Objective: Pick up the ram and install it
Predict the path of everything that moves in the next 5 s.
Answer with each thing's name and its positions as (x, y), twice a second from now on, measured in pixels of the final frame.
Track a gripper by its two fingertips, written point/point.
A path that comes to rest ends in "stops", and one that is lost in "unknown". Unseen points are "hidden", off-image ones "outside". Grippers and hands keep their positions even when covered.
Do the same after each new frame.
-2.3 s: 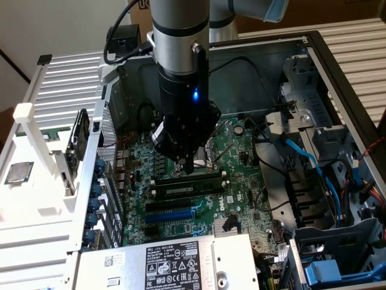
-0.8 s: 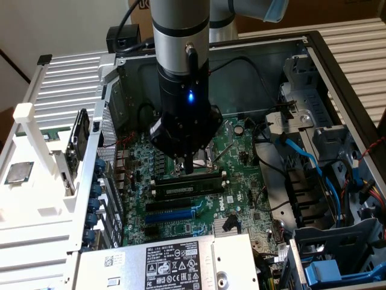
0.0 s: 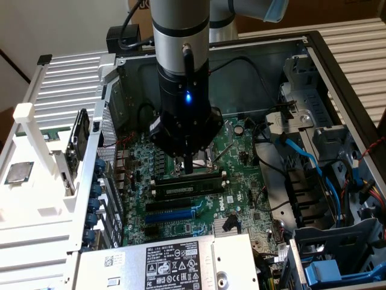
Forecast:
black two-finger gripper: (187, 173)/(191, 173) (187, 173)/(191, 173) (186, 173)/(190, 173) (186, 173)/(190, 173) (183, 174)/(187, 173) (181, 174)/(185, 174) (178, 175)/(182, 175) (175, 176)/(179, 176) (173, 177)/(177, 176) (172, 179)/(176, 178) (171, 180)/(175, 180)

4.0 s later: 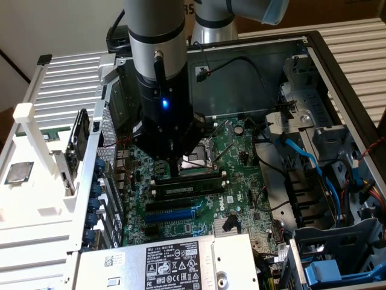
black two-finger gripper: (173, 177)/(177, 176) (172, 179)/(176, 178) (171, 180)/(175, 180) (170, 182)/(175, 181) (170, 183)/(174, 182) stops

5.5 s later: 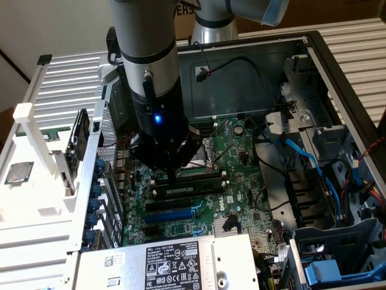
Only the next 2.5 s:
black two-finger gripper: (169, 185)/(174, 185) (170, 182)/(174, 181) (171, 179)/(175, 179) (173, 177)/(178, 177) (176, 176)/(180, 175) (178, 174)/(182, 173)

